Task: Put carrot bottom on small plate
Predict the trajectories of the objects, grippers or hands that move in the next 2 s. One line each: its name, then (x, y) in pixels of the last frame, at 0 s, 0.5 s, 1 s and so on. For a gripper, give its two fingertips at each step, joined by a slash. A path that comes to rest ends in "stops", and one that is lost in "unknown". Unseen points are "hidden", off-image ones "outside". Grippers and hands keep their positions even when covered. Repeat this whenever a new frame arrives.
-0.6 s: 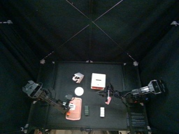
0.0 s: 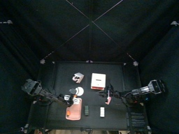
orange carrot bottom piece: (75, 96) (77, 91) stops
robot's left gripper: (73, 97)/(77, 99) (76, 91)/(81, 92) stops

